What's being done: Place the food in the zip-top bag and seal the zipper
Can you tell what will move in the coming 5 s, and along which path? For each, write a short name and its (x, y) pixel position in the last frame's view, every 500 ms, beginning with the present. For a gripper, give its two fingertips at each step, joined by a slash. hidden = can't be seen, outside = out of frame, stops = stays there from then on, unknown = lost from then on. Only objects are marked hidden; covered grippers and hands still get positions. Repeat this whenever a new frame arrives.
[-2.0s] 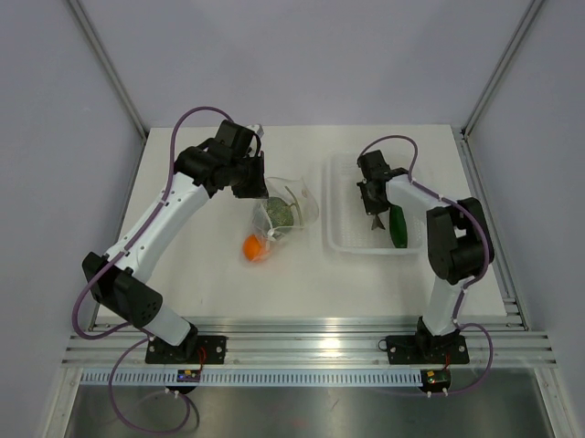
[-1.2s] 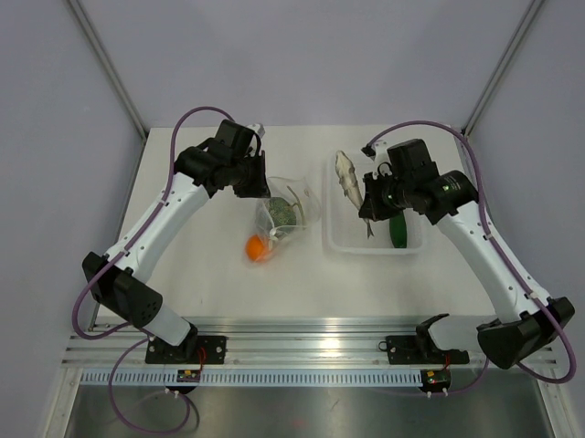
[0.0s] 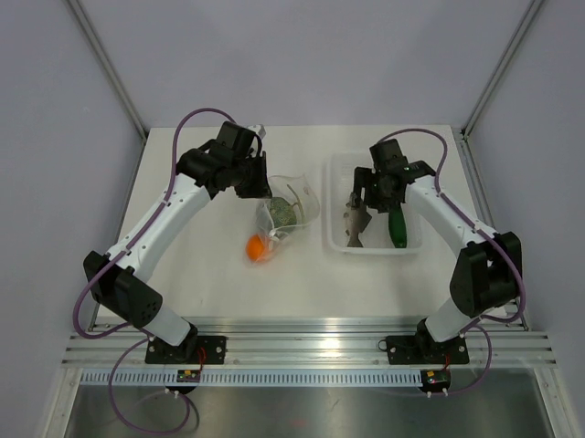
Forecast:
gray toy fish: (355, 219) (358, 218) (363, 217) (364, 217) (364, 217) (363, 216) (365, 216) (367, 200) (363, 165) (342, 163) (301, 185)
green cucumber: (397, 224) (397, 224) (400, 224) (401, 224) (401, 224) (401, 224) (403, 223) (403, 216) (400, 212) (387, 221) (386, 223)
robot's right gripper: (354, 208)/(378, 211) (351, 236)/(371, 236) (378, 220)/(402, 219) (354, 203)/(372, 221) (357, 215)/(362, 240) (363, 210)/(363, 235) (369, 204)/(366, 229) (372, 210)/(372, 210) (378, 157)/(378, 157) (344, 170)/(344, 170) (306, 191)/(306, 191)

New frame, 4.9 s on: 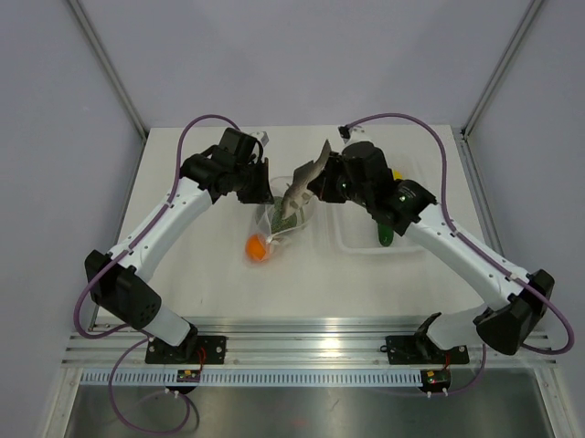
gray toy fish: (304, 182) (281, 211) (286, 219) (281, 232) (282, 235) (287, 235) (292, 231) (293, 224) (298, 215) stops
orange fruit: (258, 247) (250, 240) (253, 244) (254, 250) (250, 245) (251, 245) (253, 243) (261, 236) (265, 231) stops
green netted melon: (281, 214) (282, 222) (276, 218) (273, 220) (279, 218) (281, 216) (282, 214) (287, 208) (289, 203) stops
robot's right gripper: (312, 186)/(312, 186) (287, 213)/(287, 213) (295, 213)/(295, 213) (280, 230)/(280, 230) (284, 233)/(301, 230) (310, 219)/(333, 219) (320, 217)/(320, 217) (315, 201)/(315, 201) (326, 187)/(351, 190) (380, 208)/(404, 214) (378, 219)/(393, 221)

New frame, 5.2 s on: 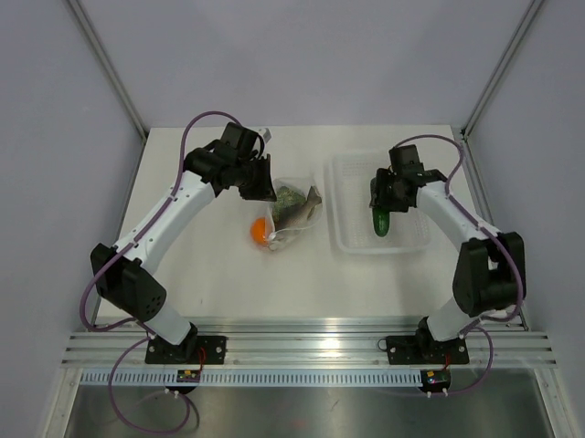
gray toy fish: (298, 215) (299, 216) (297, 219) (293, 223) (289, 222) (290, 221) (294, 220) (298, 217) (293, 226) (289, 227) (285, 225)
green cucumber: (380, 208) (366, 177) (328, 180) (298, 195) (292, 212) (294, 217) (298, 220) (302, 220) (296, 225) (292, 224) (288, 221)
green netted melon: (288, 203) (289, 203) (288, 205) (282, 210) (281, 210) (283, 209) (285, 209) (291, 207) (298, 210) (296, 208) (292, 205)
robot's left gripper: (275, 198)/(275, 198) (276, 198)/(276, 198) (281, 196)/(281, 196) (283, 196)/(283, 196) (283, 194)/(283, 194) (284, 197)/(284, 197) (284, 198)/(284, 198) (275, 196)/(275, 196) (258, 170)/(280, 172) (221, 180)/(253, 184) (224, 222)/(253, 235)
robot's right gripper: (373, 206)/(388, 209) (362, 175)/(376, 176) (323, 175)/(335, 181) (292, 198)/(305, 203) (278, 204)/(302, 205) (320, 193)/(343, 198) (326, 214)/(331, 215) (323, 201)/(323, 201) (316, 213)/(316, 213) (309, 209)/(309, 209) (310, 208)/(310, 208)

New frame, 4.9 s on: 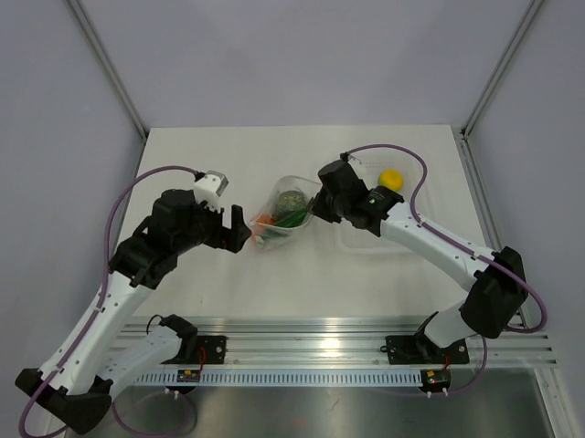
clear zip-top bag: (286, 214) (289, 210) (292, 208) (295, 209) (297, 209) (297, 211) (299, 212) (300, 215) (299, 218) stops
gray toy fish: (285, 225) (287, 225) (294, 225) (299, 225) (300, 225) (301, 225) (302, 226) stops
orange fruit: (265, 225) (267, 227) (274, 228) (280, 234) stops
green netted melon: (292, 205) (295, 208) (302, 213) (308, 216) (310, 217) stops
robot's left gripper: (221, 220)/(251, 231) (228, 220)/(254, 243) (252, 220)/(268, 239) (250, 204)/(268, 227) (258, 210)/(270, 227) (268, 216)/(271, 220) (270, 217)/(270, 217) (270, 214)/(270, 214) (272, 218)/(272, 218) stops
robot's right gripper: (310, 209)/(310, 209) (314, 203)/(314, 203) (313, 203)/(313, 203) (318, 202)/(318, 202) (318, 203)/(318, 203) (318, 204)/(318, 204) (310, 200)/(332, 208) (306, 210)/(316, 200) (271, 218)/(272, 201) (264, 226)/(263, 210) (267, 222)/(266, 208)

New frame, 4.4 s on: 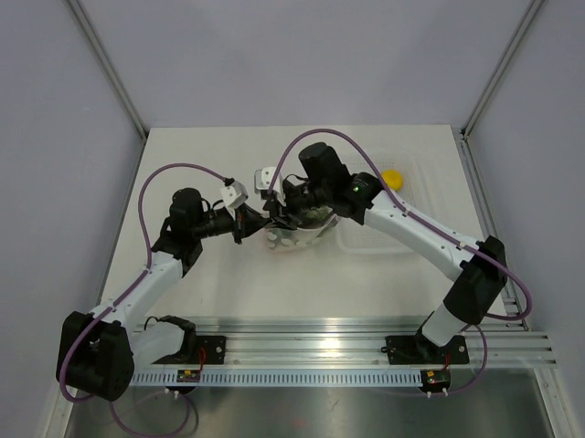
clear zip-top bag: (300, 220) (301, 221) (301, 221) (302, 222) (304, 223) (305, 223) (305, 224) (289, 228) (278, 228) (276, 227) (276, 219)
gray toy fish: (304, 228) (305, 228) (306, 228) (307, 228) (308, 228) (310, 227) (310, 227) (293, 234) (279, 236) (278, 233) (278, 225)
green cucumber: (289, 221) (289, 221) (289, 222) (289, 222) (290, 222) (291, 222) (293, 222) (277, 220) (271, 218) (271, 217) (270, 210)
orange fruit: (279, 235) (279, 235) (279, 235) (279, 235) (279, 236) (280, 237) (280, 237) (269, 240) (261, 240) (263, 238) (266, 225)
green netted melon: (314, 216) (313, 217) (313, 217) (313, 217) (314, 217) (315, 217) (315, 217) (304, 235) (294, 244) (295, 242) (296, 231)
robot's left gripper: (272, 221)/(272, 221) (272, 221)/(272, 221) (272, 221)/(272, 221) (271, 220)/(271, 220) (266, 211)/(271, 220) (269, 203)/(276, 218) (279, 210)/(279, 210) (255, 197)/(255, 197) (241, 192)/(241, 192) (240, 193)/(240, 193) (238, 181)/(238, 182)
robot's right gripper: (264, 226)/(263, 210) (267, 223)/(266, 208) (264, 218)/(264, 213) (271, 212)/(271, 211) (282, 211)/(282, 209) (284, 210)/(284, 209) (284, 209)/(284, 208) (288, 206)/(288, 205) (310, 216)/(310, 214) (324, 225)/(324, 223) (315, 204)/(316, 203)

